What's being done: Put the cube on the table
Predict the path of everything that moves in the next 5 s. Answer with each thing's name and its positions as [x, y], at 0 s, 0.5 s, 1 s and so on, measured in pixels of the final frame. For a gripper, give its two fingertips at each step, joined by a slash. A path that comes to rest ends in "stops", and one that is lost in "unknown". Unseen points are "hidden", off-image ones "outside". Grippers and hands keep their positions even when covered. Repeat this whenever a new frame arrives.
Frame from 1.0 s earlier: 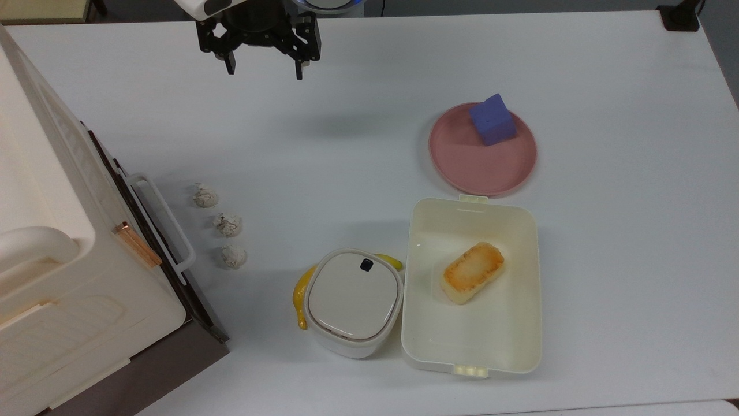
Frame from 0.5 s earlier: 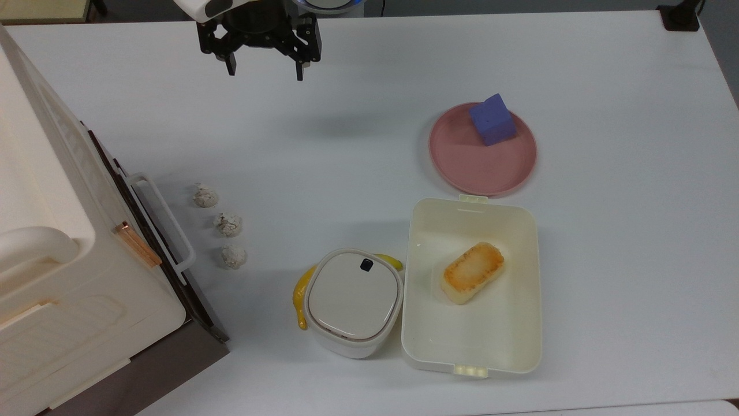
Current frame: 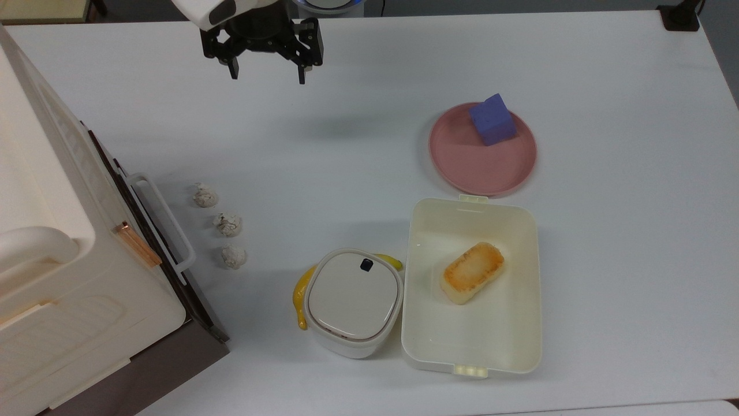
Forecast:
purple cube: [493, 120] [493, 120] [493, 120] [493, 120] [493, 120] [493, 120] [493, 120] [493, 120] [478, 120] [405, 135] [338, 154]
gripper: [240, 76]/[300, 80] [241, 79]/[301, 83] [242, 82]/[302, 86] [243, 83]/[302, 86] [314, 97]/[371, 91] [418, 93]/[467, 71] [453, 120]/[498, 98] [473, 133]/[516, 114] [486, 129]/[514, 118] [373, 145]/[404, 136] [300, 155]/[349, 145]

